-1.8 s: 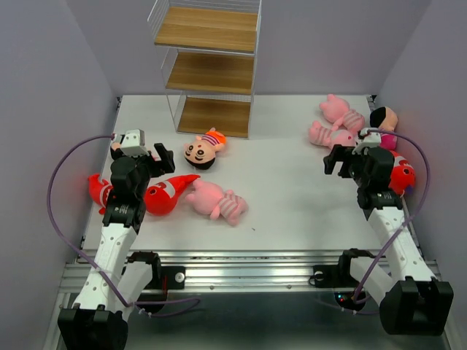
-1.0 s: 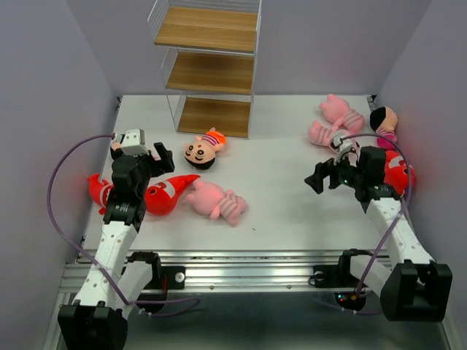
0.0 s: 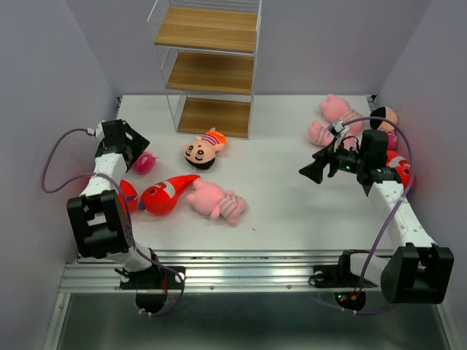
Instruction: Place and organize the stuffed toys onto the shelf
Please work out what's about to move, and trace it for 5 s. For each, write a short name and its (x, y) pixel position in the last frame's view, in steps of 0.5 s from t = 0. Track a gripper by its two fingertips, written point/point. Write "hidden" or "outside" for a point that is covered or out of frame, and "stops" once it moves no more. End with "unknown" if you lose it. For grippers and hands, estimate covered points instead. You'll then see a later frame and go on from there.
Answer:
boy doll with pink shorts: (130, 153) (131, 155) (142, 147) (206, 150) (259, 176) (284, 179) stops
robot's left gripper: (132, 162)/(146, 146) (136, 170)/(147, 159) (148, 157)/(148, 157) (203, 160)/(203, 160) (250, 191)/(250, 191) (275, 194)/(275, 194) (280, 197)/(285, 200) (264, 199)/(277, 203) (270, 199)/(281, 200) (276, 200)/(285, 197) (282, 199)/(282, 199)
robot's right gripper: (299, 170)/(311, 156) (298, 170)/(311, 156) (298, 171)/(311, 157) (296, 178)/(304, 161) (295, 181)/(299, 165) (294, 180)/(297, 167) (294, 176)/(294, 174) (294, 174)/(294, 172) stops

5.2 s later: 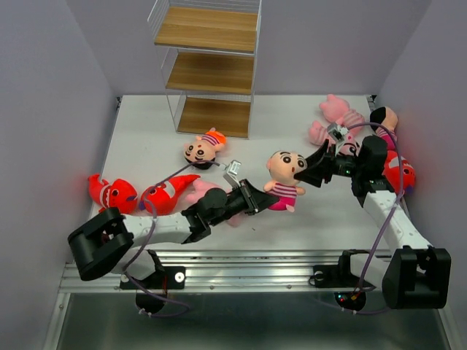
boy doll with pink shorts: (285, 179) (222, 153) (201, 144) (193, 138) (190, 133) (192, 129) (195, 124) (196, 120) (194, 116) stops
boy doll with orange shorts: (204, 149) (204, 149) (206, 148) (209, 147) (217, 147) (231, 150) (245, 153) (254, 155) stops
robot's left gripper: (277, 197)/(277, 197) (209, 164)/(209, 164) (180, 160)/(180, 160) (175, 155)/(175, 155) (191, 150)/(191, 150) (216, 157)/(216, 157) (195, 147)/(195, 147) (190, 135)/(190, 135) (189, 130)/(189, 130) (187, 129)/(190, 129) (181, 132)/(195, 129)
robot's right gripper: (293, 176)/(295, 165) (293, 173)/(300, 158) stops

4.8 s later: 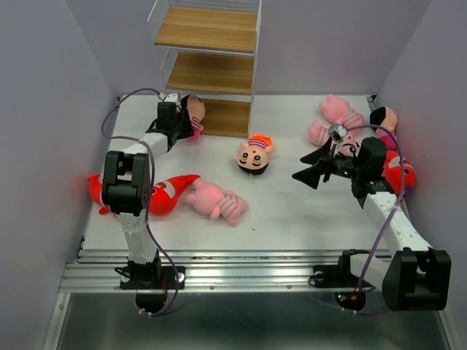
robot's left gripper: (183, 132)/(193, 130) (177, 134)/(195, 130) (169, 139)/(186, 133) (173, 149)/(186, 142) (176, 144)/(186, 136) (181, 139)/(184, 136) (183, 132)/(183, 132) (182, 119)/(182, 119) (180, 112)/(180, 112) stops

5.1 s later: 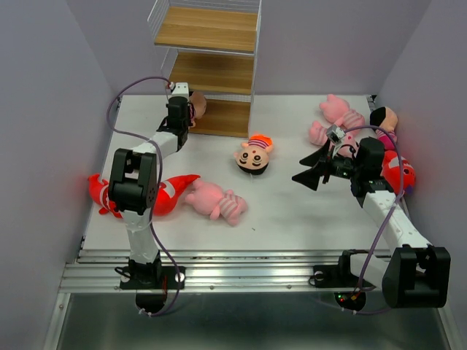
robot's left gripper: (181, 115)/(181, 115) (180, 115)/(180, 115) (180, 115)/(180, 115) (179, 117)/(181, 117) (172, 128)/(184, 129) (171, 125)/(188, 125) (170, 124)/(187, 123) (197, 135)/(215, 137) (234, 172)/(247, 165) (241, 172)/(250, 162) (251, 158)/(251, 158)

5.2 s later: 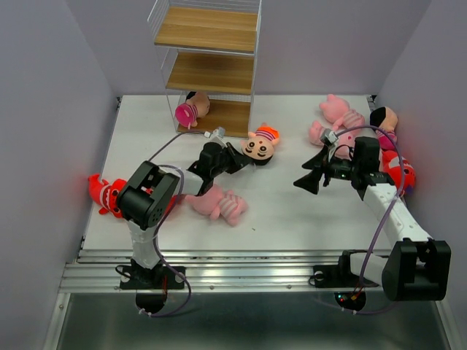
boy doll with orange shorts: (261, 145) (262, 145) (262, 145) (263, 144) (265, 143) (267, 148) (273, 166) (279, 190) (286, 194) (294, 200) (294, 186)
robot's left gripper: (251, 160)/(251, 160) (242, 159)/(256, 159) (246, 164)/(259, 153) (250, 161)/(260, 146) (254, 152)/(255, 149) (257, 154)/(257, 154) (262, 174)/(262, 174) (267, 186)/(267, 186) (276, 195)/(276, 195) (283, 190)/(283, 190) (255, 159)/(273, 176)
robot's right gripper: (293, 182)/(301, 166) (294, 189)/(299, 168) (293, 190)/(299, 169) (293, 190)/(298, 169) (293, 190)/(298, 169) (293, 190)/(298, 170) (292, 195)/(296, 172) (291, 196)/(295, 172) (290, 204)/(292, 178) (290, 198)/(289, 192) (289, 185)/(289, 184)

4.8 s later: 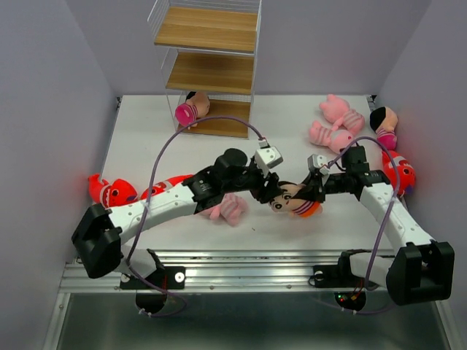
boy doll with orange shorts: (294, 200) (293, 170) (291, 146) (290, 139) (290, 142) (287, 150) (275, 165) (274, 170) (276, 173) (277, 176) (280, 173)
robot's left gripper: (275, 178)/(284, 191) (253, 165)/(270, 177) (264, 174)/(277, 175) (271, 165)/(281, 160) (284, 162)/(290, 159) (282, 170)/(282, 170) (264, 183)/(265, 183) (264, 186)/(265, 186) (267, 187)/(267, 188) (257, 186)/(270, 192) (252, 186)/(267, 192)
robot's right gripper: (289, 195)/(288, 194) (291, 163)/(292, 162) (292, 132)/(293, 133) (293, 130)/(293, 130) (294, 130)/(294, 131) (288, 147)/(293, 140) (287, 162)/(293, 142) (281, 169)/(287, 150) (281, 168)/(286, 156) (283, 167)/(283, 167) (289, 162)/(289, 162)

